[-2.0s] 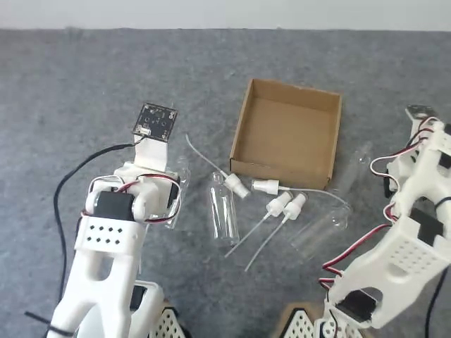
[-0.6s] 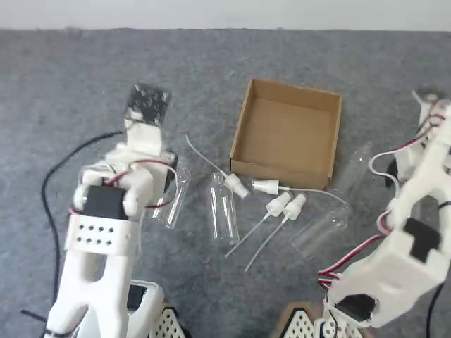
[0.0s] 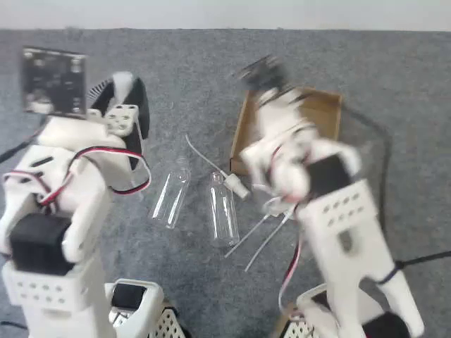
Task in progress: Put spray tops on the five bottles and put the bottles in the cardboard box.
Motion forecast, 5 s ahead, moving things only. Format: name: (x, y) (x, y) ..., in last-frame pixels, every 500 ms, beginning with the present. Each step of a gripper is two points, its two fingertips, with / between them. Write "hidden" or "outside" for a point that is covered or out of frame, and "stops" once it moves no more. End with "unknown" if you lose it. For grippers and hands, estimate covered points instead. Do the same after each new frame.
white spray top: (130, 111) (127, 95) (139, 99) (153, 122) (166, 143) (177, 154) (185, 165) (186, 170) (187, 171) (193, 166) (213, 135)
clear plastic bottle: hidden (197, 204) (192, 208) (191, 206) (191, 204) (192, 200) (193, 198) (193, 199) (193, 199) (199, 193) (218, 162)
left gripper: (113, 77)/(138, 77) (101, 58)/(129, 51) (118, 66)/(144, 59) (134, 93)/(158, 87) (150, 117)/(173, 111) (162, 125)/(186, 124) (156, 125)/(181, 124) (146, 121)/(169, 119) (168, 132)/(189, 134) (168, 133)/(189, 136) (161, 140)/(187, 143)
right gripper: (252, 168)/(276, 154) (185, 216)/(207, 192) (178, 216)/(199, 190) (178, 215)/(199, 187) (178, 212)/(198, 183) (178, 204)/(197, 174) (177, 197)/(197, 168) (176, 195)/(198, 168) (177, 197)/(198, 168) (182, 190)/(204, 164) (198, 157)/(225, 135)

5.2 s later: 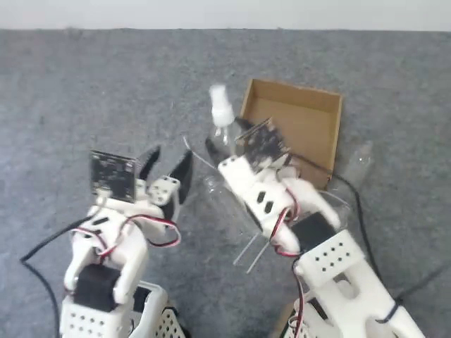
white spray top: (224, 116) (233, 107) (241, 99) (260, 79) (269, 70) (269, 71) (268, 73) hidden hidden hidden hidden
clear plastic bottle: (228, 144) (235, 135) (242, 127) (258, 104) (266, 91) (266, 94) (266, 96) hidden hidden hidden hidden
left gripper: (159, 146)/(190, 149) (169, 146)/(205, 155) (179, 147)/(220, 160) (182, 149)/(203, 156) (182, 150)/(187, 151) stops
right gripper: (207, 139)/(236, 118) (212, 127)/(242, 109) (217, 115)/(248, 100) (239, 88)/(269, 79) (251, 74)/(281, 69) (251, 76)/(281, 70) (251, 78)/(281, 72) (253, 77)/(291, 70) (255, 75)/(299, 65) (258, 76)/(304, 67) (265, 80)/(310, 73)

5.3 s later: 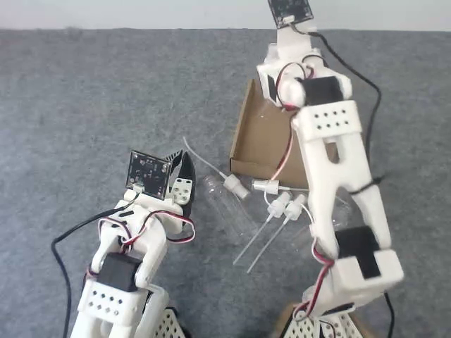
white spray top: (221, 173) (221, 173) (221, 173) (221, 173) (221, 173) (221, 173) (221, 173) (218, 175) (212, 180) (210, 182) hidden
clear plastic bottle: (353, 173) (353, 173) (353, 173) (353, 173) (373, 181) hidden hidden hidden (400, 201) stops
left gripper: (182, 150)/(187, 151) (182, 150)/(187, 151) (183, 151)/(187, 154) (183, 153)/(188, 154) (183, 153)/(188, 154) (184, 165)/(200, 169) (200, 181)/(220, 187) (208, 184)/(226, 193) (191, 173)/(207, 182) (191, 170)/(207, 179) (212, 184)/(227, 196)
right gripper: (269, 83)/(314, 76) (325, 119)/(369, 117) (345, 151)/(384, 155) (340, 161)/(376, 168) (356, 175)/(388, 184) (378, 194)/(407, 203) (390, 208)/(417, 217) (385, 219)/(412, 228) (384, 221)/(411, 230) stops

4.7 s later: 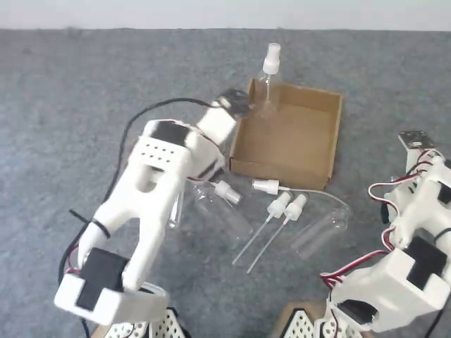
left gripper: (196, 171)/(211, 180) (223, 192)/(238, 206) (200, 174)/(213, 186) (192, 172)/(206, 185) (204, 181)/(218, 197) (208, 186)/(223, 204) (200, 179)/(216, 196) (185, 162)/(200, 176) (169, 144)/(184, 157) (174, 159)/(189, 173) (182, 166)/(190, 174)

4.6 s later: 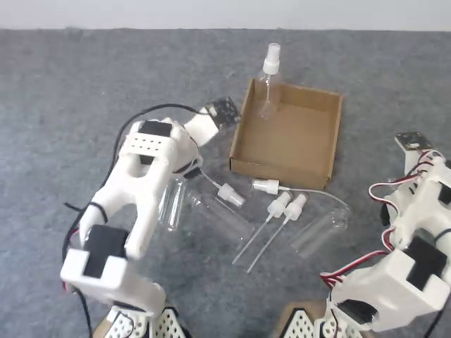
white spray top: (215, 184) (217, 180) (197, 156) (181, 137) (180, 139) (180, 139) (163, 141) (123, 151) (110, 171) (132, 197) (133, 202)
left gripper: (175, 164)/(190, 178) (184, 167)/(190, 173) (146, 159)/(154, 167) (106, 157)/(117, 169) (128, 148)/(142, 164) (186, 125)/(199, 140) (175, 123)/(187, 133) (130, 133)/(142, 140) (112, 157)/(125, 164) (133, 180)/(145, 184) (135, 178)/(150, 183)

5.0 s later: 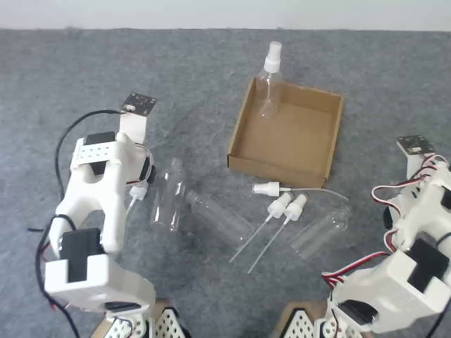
white spray top: (133, 202) hidden hidden (143, 209) (144, 215) (145, 215) (142, 189) (128, 132) (137, 108) (152, 98) (165, 104)
clear plastic bottle: hidden hidden hidden hidden hidden hidden hidden (236, 176) (222, 180) (208, 185) (207, 188)
left gripper: (135, 178)/(150, 183) (127, 172)/(143, 176) (125, 170)/(141, 173) (141, 181)/(156, 183) (143, 183)/(159, 185) (145, 183)/(160, 185) (141, 145)/(158, 145) (105, 95)/(129, 89) (105, 71)/(130, 62) (117, 57)/(140, 48) (132, 62)/(155, 54)
right gripper: (387, 227)/(414, 236) (387, 227)/(414, 236) (389, 224)/(415, 232) (395, 210)/(421, 218) (385, 211)/(412, 220) (387, 208)/(413, 217) (369, 182)/(397, 185) (251, 181)/(277, 165) (208, 183)/(233, 164) (193, 185)/(218, 166) (193, 188)/(218, 169)

